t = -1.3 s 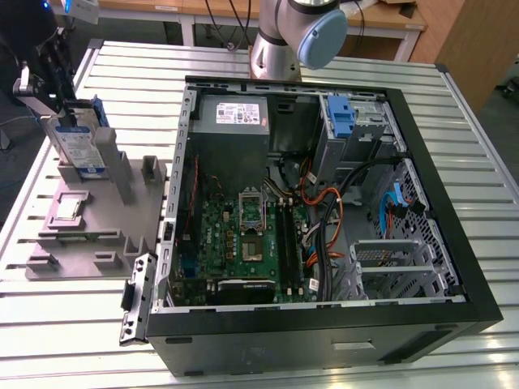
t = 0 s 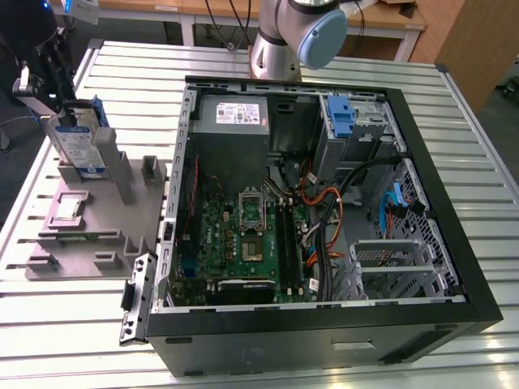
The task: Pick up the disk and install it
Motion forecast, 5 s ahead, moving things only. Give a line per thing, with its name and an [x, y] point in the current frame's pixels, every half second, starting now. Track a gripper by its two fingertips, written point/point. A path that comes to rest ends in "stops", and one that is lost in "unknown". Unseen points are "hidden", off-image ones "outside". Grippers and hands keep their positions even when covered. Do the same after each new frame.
hard disk in blue caddy: [79, 141] [79, 141] [78, 139] [75, 135] [73, 130] [70, 123] [68, 118] [67, 115] [66, 113] stops
black robot gripper: [69, 125]/[71, 115] [69, 125]/[71, 115] [68, 123]/[70, 113] [65, 118]/[67, 108] [62, 111]/[64, 101] [58, 103]/[61, 93] [55, 97]/[58, 87] [54, 94]/[56, 84] [53, 91]/[55, 81] [53, 91]/[55, 81] [51, 87]/[53, 77]

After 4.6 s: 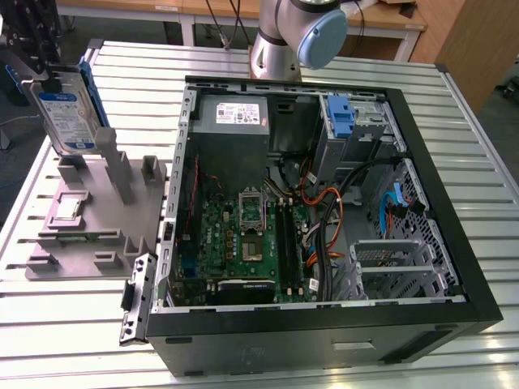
hard disk in blue caddy: [66, 113] [64, 108] [62, 103] [60, 97] [58, 90] [55, 83] [53, 77] [51, 71] [48, 65] [47, 60] [45, 53]
black robot gripper: [53, 91]/[55, 81] [50, 86]/[53, 76] [47, 80]/[49, 70] [44, 73]/[46, 63] [40, 65]/[42, 55] [36, 56]/[39, 46] [33, 50]/[36, 40] [31, 44]/[34, 34] [28, 37]/[31, 27] [25, 31]/[29, 21] [22, 22]/[25, 13]

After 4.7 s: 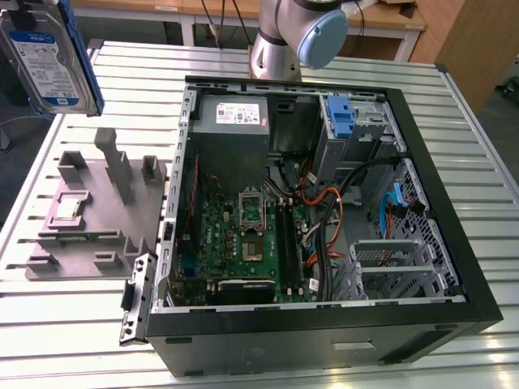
hard disk in blue caddy: [46, 58] [43, 50] [41, 42] [38, 35] [36, 29] [36, 26] [37, 26] [39, 25] [41, 25] [46, 25] [50, 25]
black robot gripper: [24, 28]/[28, 19] [20, 19]/[24, 9] outside outside outside outside outside outside outside outside outside

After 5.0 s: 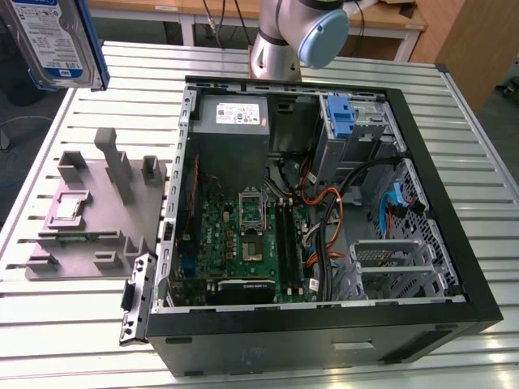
hard disk in blue caddy: [50, 25] [51, 25] [54, 25] [63, 25] [75, 25] [88, 26] [100, 27] [110, 27] [120, 28] [131, 28] [140, 29]

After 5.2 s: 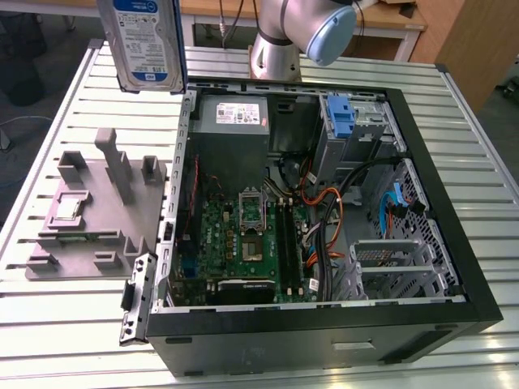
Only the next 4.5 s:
hard disk in blue caddy: [144, 29] [144, 29] [148, 29] [154, 30] [164, 31] [174, 31] [184, 32] [194, 32] [204, 32] [212, 33]

